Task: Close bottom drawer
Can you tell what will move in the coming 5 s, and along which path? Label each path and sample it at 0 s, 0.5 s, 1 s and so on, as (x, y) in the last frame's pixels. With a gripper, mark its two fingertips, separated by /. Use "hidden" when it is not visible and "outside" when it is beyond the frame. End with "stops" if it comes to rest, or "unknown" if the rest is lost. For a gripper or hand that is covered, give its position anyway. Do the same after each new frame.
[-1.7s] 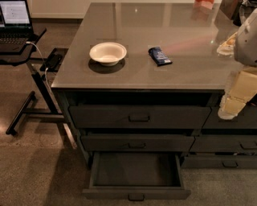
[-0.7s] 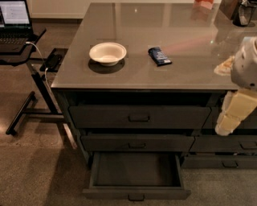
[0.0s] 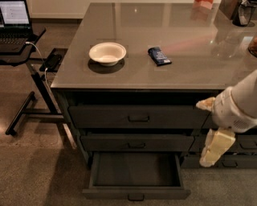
robot gripper: (197, 105)/(205, 165) (190, 130)/(195, 176) (187, 148)/(189, 172) (187, 159)/(187, 163) (184, 162)/(184, 165) (181, 174)/(181, 177) (178, 177)/(178, 180) (176, 173)/(176, 176) (173, 173)/(173, 175) (169, 176)/(170, 178) (166, 180)/(166, 182)

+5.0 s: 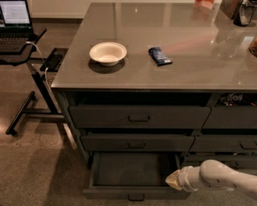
dark grey drawer: (137, 175) (137, 175) (137, 175) (137, 175) (137, 175) (137, 175) (137, 175) (137, 175) (137, 172) (136, 169) (136, 167)
robot gripper: (166, 180)/(166, 182) (164, 185)/(165, 187) (163, 190)/(163, 192) (162, 196)/(162, 199) (161, 201)/(162, 204) (161, 204)/(161, 204) (161, 204)/(161, 204) (162, 196)/(161, 204) (162, 192)/(157, 204) (157, 189)/(154, 197) (151, 186)/(151, 189)

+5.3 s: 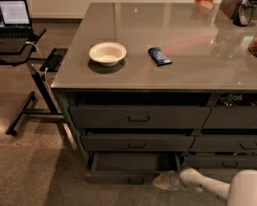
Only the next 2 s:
dark grey drawer: (136, 164) (136, 159) (136, 157) (136, 155) (136, 151)
robot gripper: (153, 182)/(153, 184) (154, 178)/(155, 181) (157, 171)/(158, 174) (159, 169)/(158, 178) (163, 161)/(157, 188)

